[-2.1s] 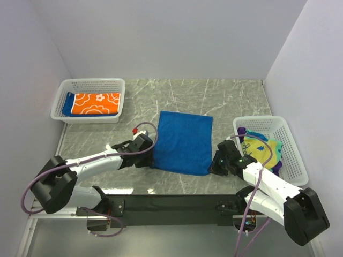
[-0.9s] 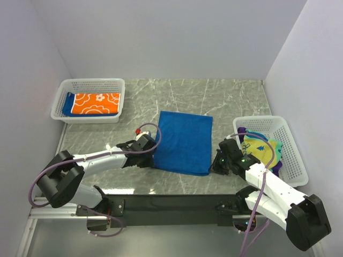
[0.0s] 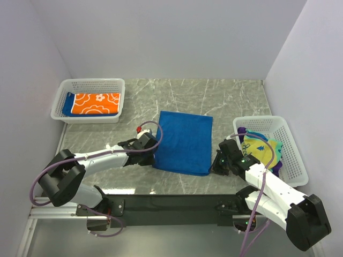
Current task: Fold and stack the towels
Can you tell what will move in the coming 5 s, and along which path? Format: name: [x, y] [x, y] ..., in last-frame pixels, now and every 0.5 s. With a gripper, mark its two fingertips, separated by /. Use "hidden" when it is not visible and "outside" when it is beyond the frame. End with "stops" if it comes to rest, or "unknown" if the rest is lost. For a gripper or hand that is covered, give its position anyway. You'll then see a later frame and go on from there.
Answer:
plain blue towel: [183, 143] [183, 143] [183, 143] [183, 143] [183, 146] [182, 149] [182, 151] [182, 152] [178, 153] [174, 156] [174, 156]
robot's left gripper: [153, 162]/[153, 162] [151, 161]/[153, 161] [152, 163]/[154, 162] [153, 159]/[153, 159] [148, 166]/[148, 166] [149, 168]/[149, 168] [136, 172]/[151, 169] [149, 151]/[163, 150] [155, 165]/[162, 165] [144, 175]/[156, 173] [141, 127]/[157, 127]
robot's right gripper: [209, 170]/[209, 170] [209, 170]/[209, 170] [209, 170]/[209, 170] [210, 169]/[210, 169] [210, 174]/[210, 174] [210, 181]/[210, 181] [206, 167]/[213, 169] [204, 147]/[209, 148] [198, 146]/[203, 147] [191, 144]/[195, 145] [195, 117]/[200, 115]

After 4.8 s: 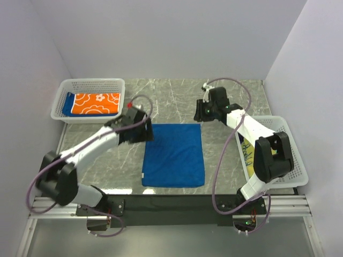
plain blue towel: [174, 156] [174, 156] [174, 156] [174, 156] [174, 156] [174, 156] [174, 156] [175, 150] [179, 137] [180, 139] [181, 143]
robot's left gripper: [140, 142]/[154, 140] [135, 121]/[151, 124] [144, 113]/[156, 119] [144, 117]/[156, 124] [147, 122]/[154, 127] [148, 124]/[153, 127] [148, 124]/[150, 126] [149, 124]/[149, 124] [147, 114]/[147, 114] [146, 112]/[146, 112] [148, 127]/[148, 127]
robot's right gripper: [194, 119]/[199, 119] [196, 125]/[201, 122] [196, 124]/[200, 122] [196, 127]/[199, 125] [198, 127]/[198, 127] [198, 127]/[198, 127] [198, 127]/[198, 127] [199, 126]/[199, 126] [200, 105]/[200, 105] [205, 110]/[205, 110] [210, 119]/[210, 119]

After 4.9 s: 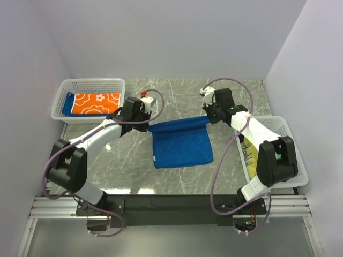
plain blue towel: [181, 142] [182, 146] [182, 149] [182, 149] [182, 150] [181, 149] [180, 148] stops
robot's left gripper: [148, 126]/[148, 126] [149, 137]/[149, 137] [150, 148]/[150, 148] [152, 160]/[152, 160] [149, 166]/[157, 166] [153, 156]/[164, 157] [157, 167]/[159, 167] [148, 159]/[160, 157] [125, 142]/[142, 136] [113, 148]/[129, 140] [113, 147]/[129, 140]
robot's right gripper: [210, 118]/[210, 118] [212, 128]/[212, 128] [213, 138]/[213, 138] [212, 142]/[212, 142] [209, 147]/[214, 147] [200, 141]/[206, 142] [199, 157]/[203, 159] [200, 152]/[207, 155] [162, 158]/[173, 152] [147, 168]/[156, 159] [151, 162]/[153, 160]

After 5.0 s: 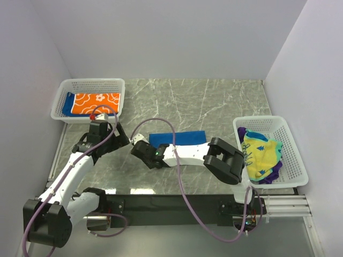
plain blue towel: [178, 148] [178, 148] [177, 148] [176, 149] [175, 149] [164, 139] [148, 123] [128, 100] [110, 92] [107, 93] [99, 99]
robot's left gripper: [113, 147]/[129, 140] [125, 150]/[138, 142] [140, 153]/[152, 143] [148, 152]/[158, 143] [151, 149]/[152, 148] [148, 140]/[148, 140] [135, 104]/[135, 104] [114, 82]/[114, 82] [89, 81]/[90, 81] [84, 85]/[84, 85] [81, 86]/[81, 86]
robot's right gripper: [151, 162]/[153, 160] [155, 159]/[155, 159] [152, 157]/[152, 157] [150, 156]/[150, 156] [150, 157]/[150, 157] [149, 159]/[163, 150] [163, 165]/[177, 155] [167, 165]/[181, 155] [162, 157]/[176, 147] [161, 158]/[174, 148] [160, 159]/[173, 149]

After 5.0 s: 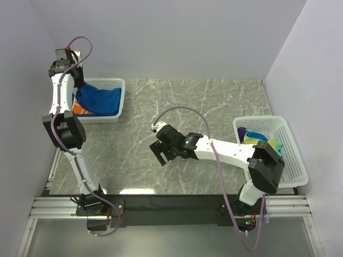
plain blue towel: [99, 100] [96, 100] [93, 102] stops
yellow, green and blue patterned towel: [261, 154] [261, 154] [261, 154] [261, 154] [261, 154] [261, 154] [261, 153] [255, 131] [218, 77] [180, 141] [170, 159]
robot's left gripper: [81, 86]/[81, 86] [76, 88]/[77, 88] [65, 97]/[77, 97] [64, 86]/[83, 82] [113, 101]/[130, 98] [123, 126]/[140, 125] [123, 126]/[140, 124] [124, 128]/[141, 126] [123, 127]/[140, 126] [119, 125]/[137, 123] [130, 132]/[147, 130]
robot's right gripper: [160, 159]/[173, 149] [159, 160]/[171, 150] [159, 161]/[172, 151] [174, 137]/[190, 131] [238, 123]/[254, 132] [243, 134]/[253, 144] [251, 141]/[251, 141] [267, 96]/[267, 96] [221, 25]/[221, 25] [170, 147]/[171, 145] [179, 155]/[188, 151]

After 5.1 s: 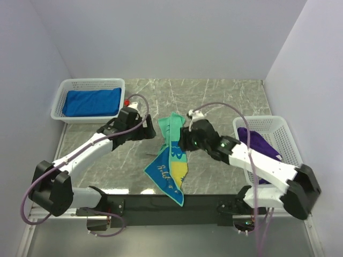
robot's left gripper: [139, 135]/[155, 133] [149, 125]/[162, 121] [150, 125]/[162, 122] [151, 123]/[159, 121] [150, 125]/[161, 122] [153, 123]/[163, 121] [157, 121]/[162, 120] [161, 120]/[162, 120] [161, 121]/[161, 121] [159, 125]/[159, 125] [158, 126]/[158, 126]
robot's right gripper: [178, 144]/[187, 141] [169, 110]/[181, 111] [168, 108]/[178, 110] [176, 119]/[181, 120] [182, 119]/[182, 119] [183, 122]/[185, 122] [185, 127]/[190, 129] [184, 130]/[192, 132] [179, 121]/[186, 123] [172, 114]/[178, 116] [173, 117]/[178, 119]

